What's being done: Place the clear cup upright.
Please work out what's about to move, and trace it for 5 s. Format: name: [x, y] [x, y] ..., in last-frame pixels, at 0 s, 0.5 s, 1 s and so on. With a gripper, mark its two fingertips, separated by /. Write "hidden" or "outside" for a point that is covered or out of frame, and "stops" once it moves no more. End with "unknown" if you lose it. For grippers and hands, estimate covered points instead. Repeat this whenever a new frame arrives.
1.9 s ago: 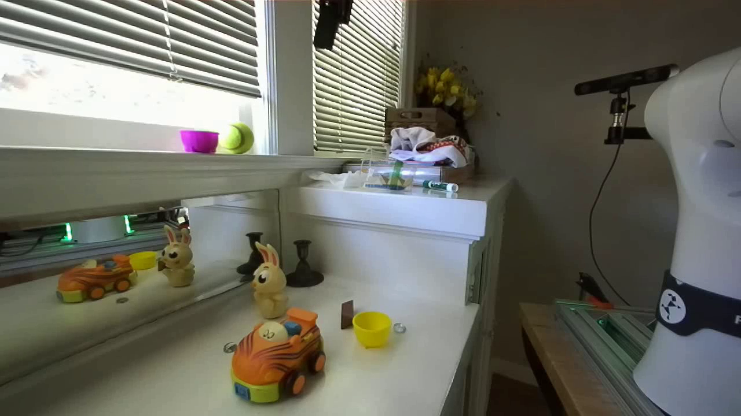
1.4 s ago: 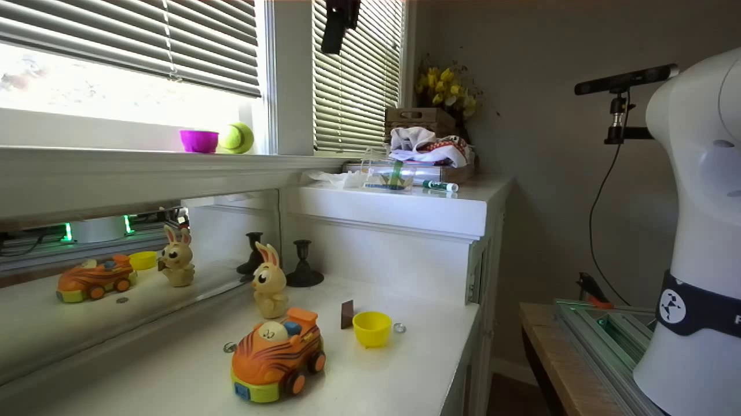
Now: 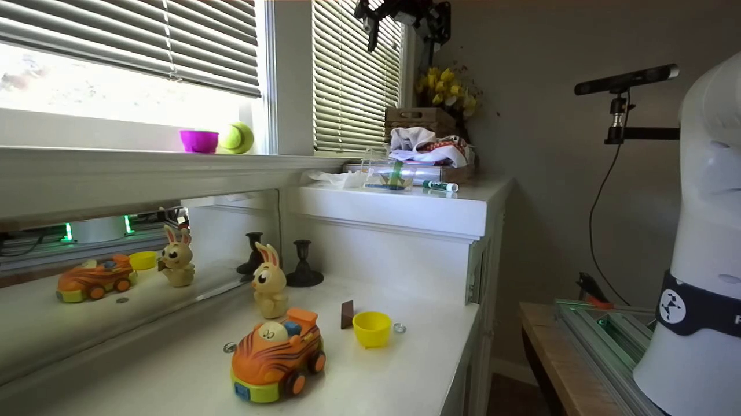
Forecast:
gripper: [424, 68]/[374, 53] [424, 67]/[374, 52] [410, 72]/[360, 56] [387, 84]/[341, 77] [376, 99]/[332, 101] [380, 110]/[340, 119] [386, 119]/[348, 130] [387, 123]/[349, 134] [388, 124]/[351, 136] [390, 132]/[353, 145] [391, 140]/[355, 153]

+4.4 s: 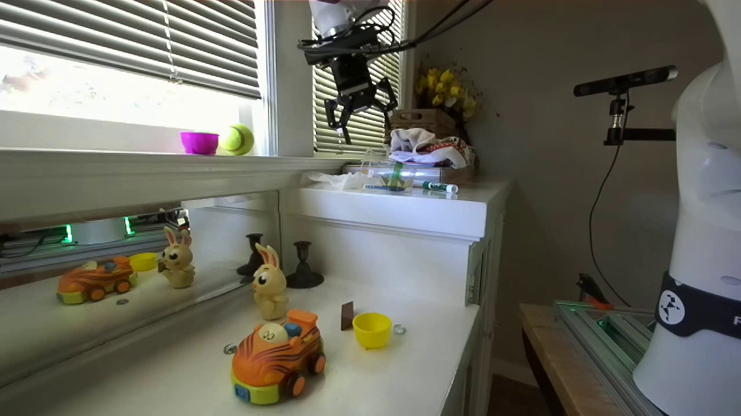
clear plastic cup: [386, 173] [386, 173] [386, 173] [385, 173] [384, 173] [379, 170] [369, 160] [368, 154] [364, 150] [377, 148] [392, 153]
gripper: [389, 130]/[352, 142] [391, 139]/[355, 152] [391, 144]/[357, 157] [387, 149]/[363, 158] [380, 153]/[370, 157] [377, 148]/[372, 150] [380, 131]/[377, 132] [379, 128]/[377, 128] [378, 130]/[375, 130] [394, 130]/[392, 129] [408, 137]/[406, 136]

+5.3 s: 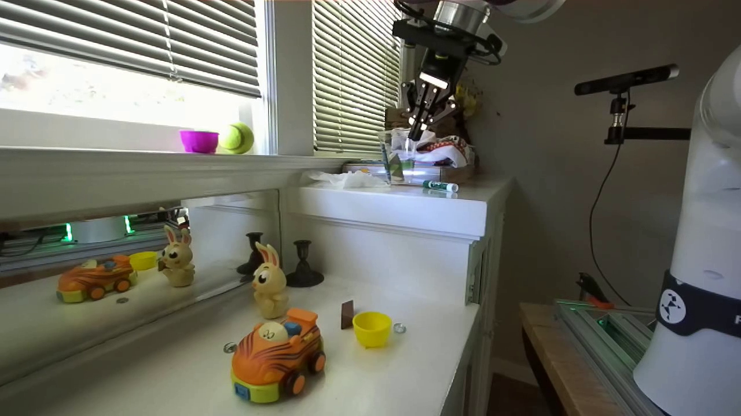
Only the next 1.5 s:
gripper: [413, 139]/[411, 138] [421, 138]/[409, 131] [436, 136]/[406, 120] [472, 82]/[424, 74]

